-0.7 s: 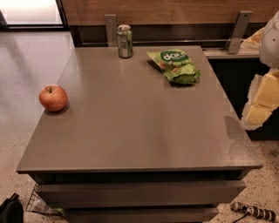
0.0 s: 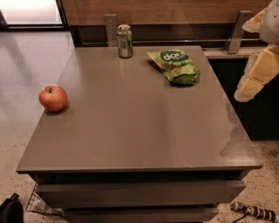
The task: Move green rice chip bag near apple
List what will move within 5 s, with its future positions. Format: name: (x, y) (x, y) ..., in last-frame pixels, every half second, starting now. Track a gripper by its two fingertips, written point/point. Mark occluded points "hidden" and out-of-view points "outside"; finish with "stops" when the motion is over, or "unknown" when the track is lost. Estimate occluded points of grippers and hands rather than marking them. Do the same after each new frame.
robot gripper with yellow fingers: (239, 98)/(244, 27) (214, 82)/(232, 26) (189, 65)/(220, 26) (172, 54)/(212, 26) (174, 53)/(214, 28) (173, 52)/(212, 31) (169, 53)/(206, 35) (165, 57)/(201, 42) (161, 66)/(197, 52) (161, 73)/(195, 60) (168, 72)/(184, 64)

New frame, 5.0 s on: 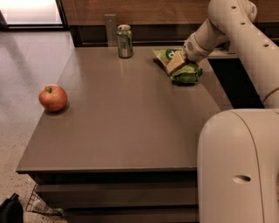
green rice chip bag: (179, 66) (179, 65) (179, 63) (179, 59) (177, 54) (168, 51) (137, 51) (116, 58) (108, 74) (107, 90) (106, 94)
robot gripper with yellow fingers: (168, 72)/(184, 64) (170, 71)/(181, 64) (171, 69)/(180, 62) (172, 65)/(180, 59) (169, 62)/(177, 55) (160, 63)/(168, 55) (133, 68)/(141, 58) (114, 75)/(123, 64) (108, 89)/(116, 79) (107, 103)/(115, 92) (107, 107)/(114, 96)

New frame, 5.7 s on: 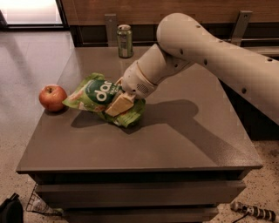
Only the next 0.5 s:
robot gripper with yellow fingers: (108, 113)/(114, 102) (106, 119)/(113, 96)

